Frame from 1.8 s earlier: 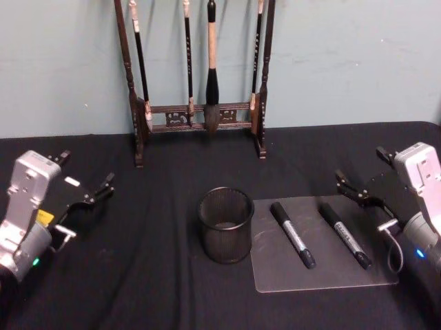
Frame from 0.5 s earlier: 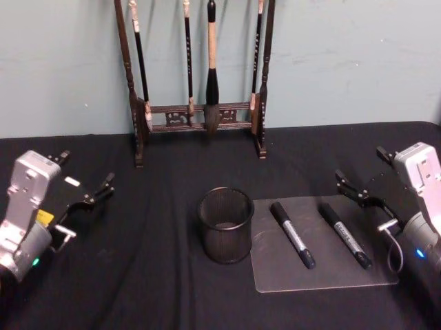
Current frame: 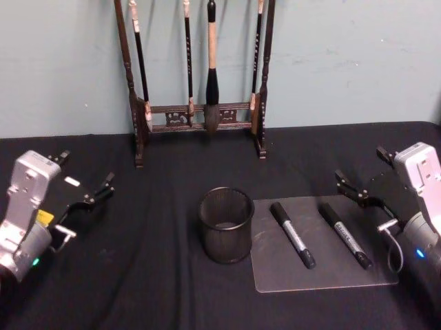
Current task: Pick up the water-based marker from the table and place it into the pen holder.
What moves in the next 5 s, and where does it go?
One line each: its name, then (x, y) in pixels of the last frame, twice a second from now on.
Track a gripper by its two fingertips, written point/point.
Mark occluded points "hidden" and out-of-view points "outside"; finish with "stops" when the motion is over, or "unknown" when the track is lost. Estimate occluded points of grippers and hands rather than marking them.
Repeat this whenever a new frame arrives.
robot's right gripper: (341, 174)/(381, 152) (341, 174)/(381, 152) (342, 180)/(383, 162) (336, 196)/(374, 184) (325, 217)/(361, 203) (317, 231)/(352, 216) (318, 232)/(353, 217) (319, 234)/(354, 219) (322, 232)/(350, 220) (333, 228)/(341, 224) (333, 223)/(341, 220)

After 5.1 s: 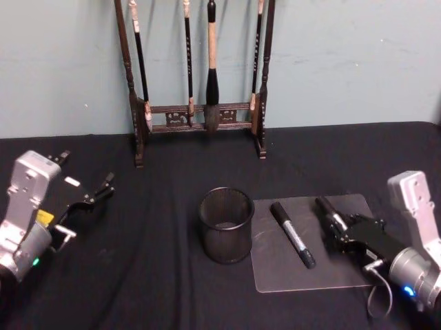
black marker with white label: (343, 229) (325, 194) (283, 168) (254, 160) (231, 167) (216, 170) (210, 170) (214, 190) (219, 213) stops
robot's right gripper: (332, 220)/(340, 216) (314, 187)/(322, 182) (269, 160)/(277, 154) (238, 153)/(245, 147) (211, 159)/(218, 152) (198, 163)/(205, 156) (194, 163)/(201, 156) (191, 164)/(202, 153) (184, 173)/(209, 145) (206, 176)/(235, 147) (241, 174)/(274, 148)

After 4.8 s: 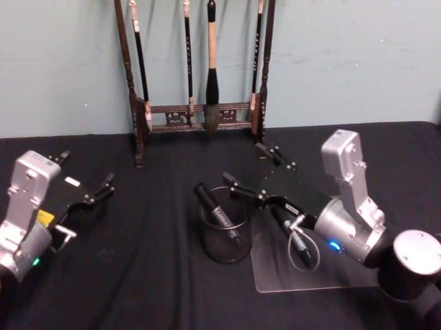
robot's right gripper: (228, 176)/(259, 149) (255, 174)/(290, 151) (267, 178)/(303, 159) (272, 187)/(309, 170) (268, 204)/(303, 187) (263, 214)/(296, 198) (261, 219)/(295, 203) (261, 220)/(294, 204) (267, 217)/(287, 206) (274, 214)/(282, 210) (274, 214)/(282, 210)

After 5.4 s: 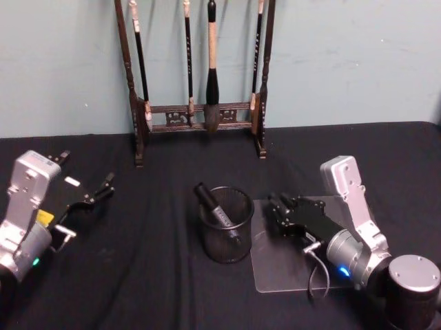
black marker with white label: (291, 226) (296, 205) (294, 190) (294, 175) (291, 164) (272, 161) (247, 161) (231, 164) (224, 168) (227, 172) (225, 176)
robot's right gripper: (274, 203)/(283, 199) (279, 183)/(287, 179) (275, 168)/(284, 163) (272, 149)/(281, 144) (270, 141)/(279, 136) (250, 139)/(258, 134) (222, 138)/(230, 133) (206, 142)/(215, 136) (198, 148)/(206, 142) (202, 152)/(210, 145) (199, 160)/(207, 152)

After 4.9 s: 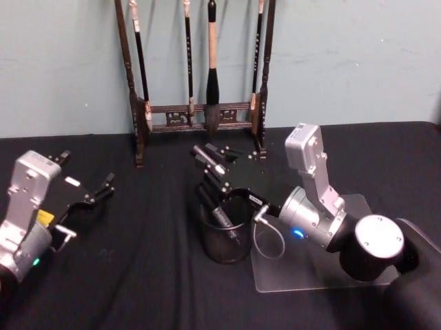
black marker with white label: (226, 176) (221, 177) (219, 177) (216, 188) (218, 221) stops
robot's right gripper: (200, 158)/(208, 151) (196, 159)/(203, 152) (193, 160)/(200, 152) (190, 161)/(202, 149) (183, 169)/(208, 141) (183, 172)/(212, 141) (199, 172)/(229, 142) (231, 161)/(265, 137) (262, 157)/(298, 138) (275, 172)/(311, 155) (275, 184)/(310, 168)

